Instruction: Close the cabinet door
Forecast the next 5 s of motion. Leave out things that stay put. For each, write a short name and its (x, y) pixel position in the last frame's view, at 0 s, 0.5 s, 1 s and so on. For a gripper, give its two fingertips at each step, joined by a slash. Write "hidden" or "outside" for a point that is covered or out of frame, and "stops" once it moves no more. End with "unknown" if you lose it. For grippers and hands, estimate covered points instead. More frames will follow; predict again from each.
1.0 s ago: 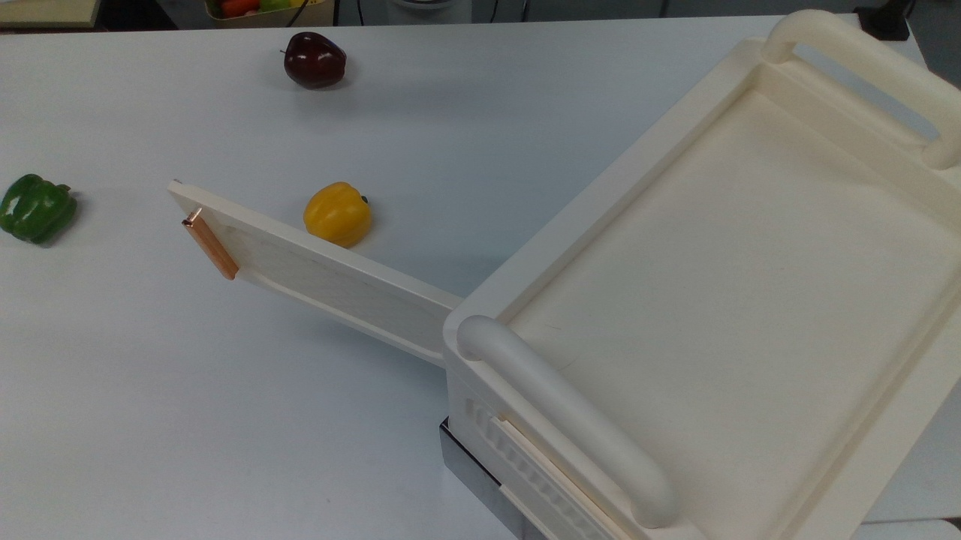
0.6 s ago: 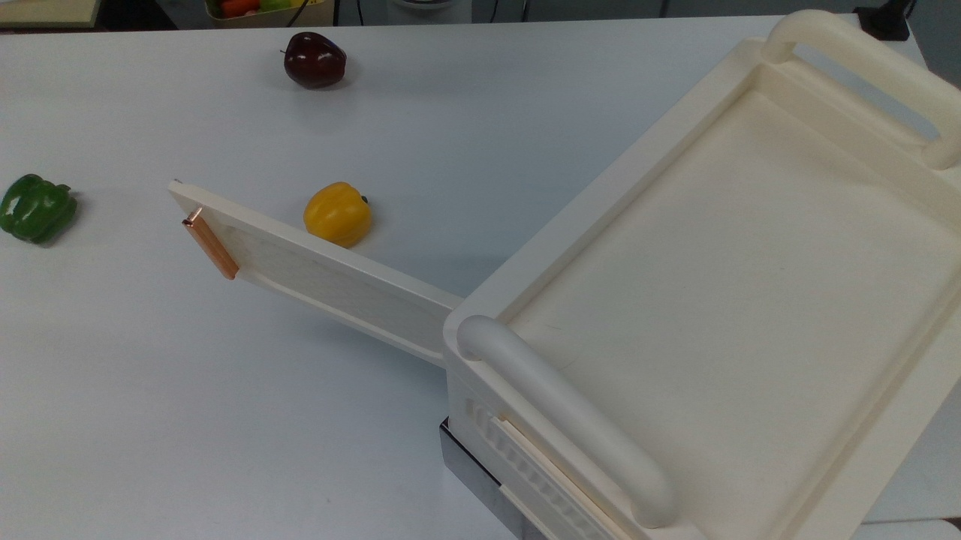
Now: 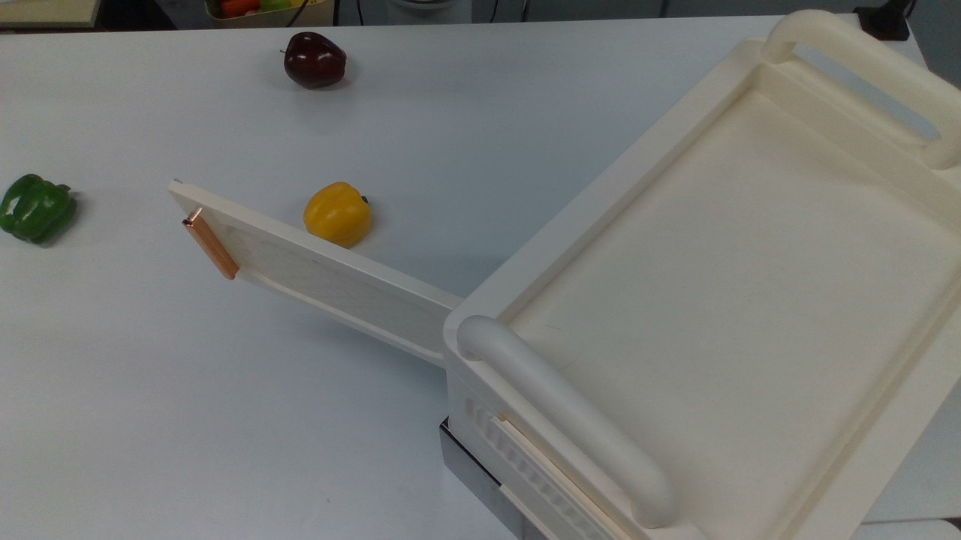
cream cabinet door with copper handle: (333, 282) (333, 282) (333, 282) (333, 282) (334, 283) (340, 283) (377, 255) (449, 217) (495, 215) (538, 223) (575, 240)
gripper: outside (279, 5)/(279, 5) (189, 70)/(189, 70) (99, 151)/(99, 151) (114, 220)/(114, 220) (164, 234)/(165, 234) (245, 180)/(246, 180) (333, 162)/(337, 162) (438, 160)/(443, 160) (537, 170)/(542, 169) (585, 201)/(591, 200)

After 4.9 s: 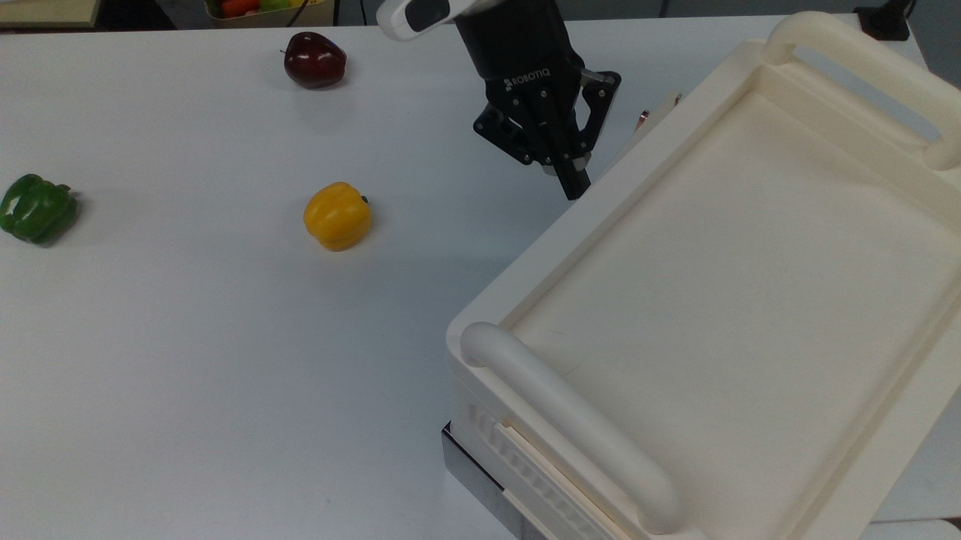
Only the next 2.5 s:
gripper: (580, 196)/(586, 195) (618, 214)/(624, 213) (615, 212)/(620, 211) (489, 163)/(494, 163) (365, 83)/(383, 85) (278, 38)/(350, 50)

